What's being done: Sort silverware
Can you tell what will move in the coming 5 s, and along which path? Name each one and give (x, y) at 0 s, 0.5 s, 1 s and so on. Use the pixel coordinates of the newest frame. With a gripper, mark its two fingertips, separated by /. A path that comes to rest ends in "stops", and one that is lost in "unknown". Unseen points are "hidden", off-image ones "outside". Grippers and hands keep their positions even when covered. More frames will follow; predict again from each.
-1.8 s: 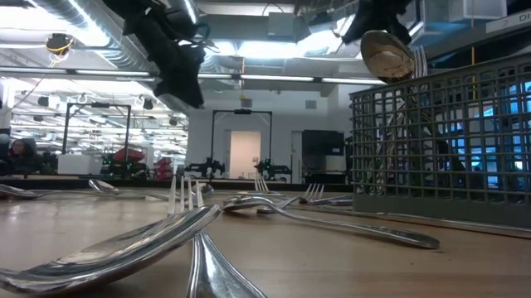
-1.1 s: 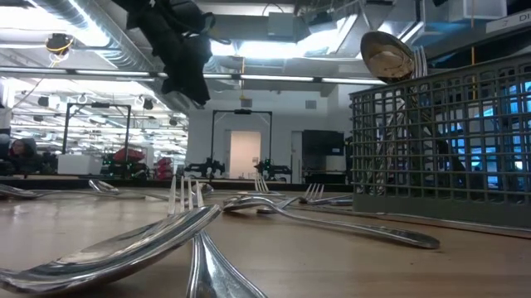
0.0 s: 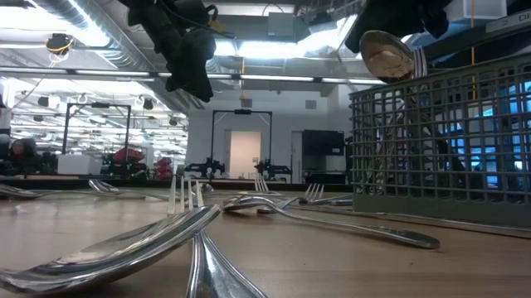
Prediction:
silver fork: (362, 65) (364, 121) stops
robot's left gripper: (208, 101)/(211, 97) (205, 86)/(205, 79) (178, 28)/(169, 12) outside outside (0, 110)/outside (1, 186)/outside (36, 171)/outside (66, 166)/(12, 133) (1, 191)/outside (25, 281)/outside
robot's right gripper: (347, 49)/(352, 53) (348, 26)/(356, 34) outside outside outside outside outside outside stops

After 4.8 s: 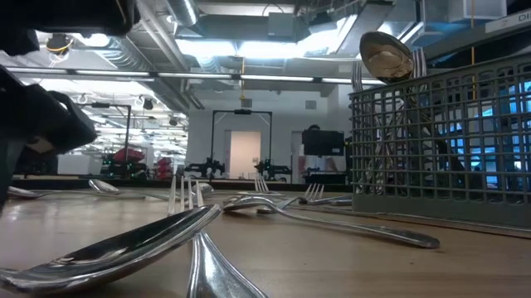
large silver spoon: (98, 257) (96, 248) (127, 206) hidden hidden (473, 54) (490, 40) (506, 27) stops
robot's left gripper: (1, 268)/outside (22, 288)/(1, 295) (38, 233)/(35, 233) outside outside outside (476, 4)/outside outside outside outside outside

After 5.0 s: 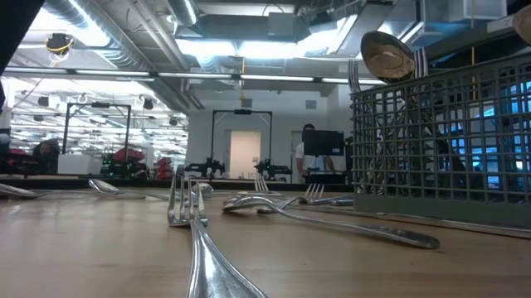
robot's left gripper: outside outside outside outside (264, 32)/(257, 26) stops
robot's right gripper: outside outside outside outside outside outside outside (529, 11)/outside (527, 21)/(529, 22) outside outside

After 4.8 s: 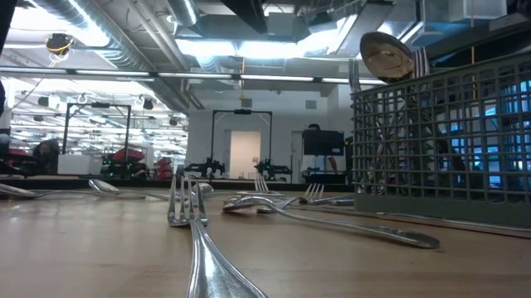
robot's left gripper: (263, 32)/(256, 27) (262, 31)/(256, 24) outside outside outside outside outside outside outside outside outside

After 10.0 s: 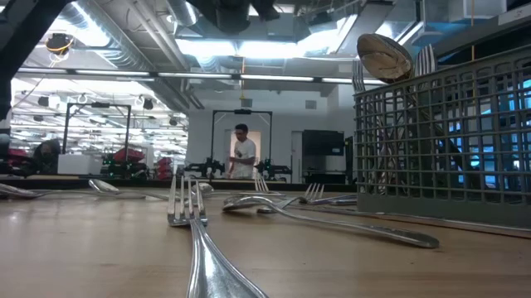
large silver spoon: hidden hidden (493, 12) (483, 26) (462, 36) (456, 37) (491, 79) (510, 119) (505, 137) (503, 144) (503, 144)
robot's left gripper: outside outside outside outside outside outside outside outside outside outside (272, 90)/(272, 90)

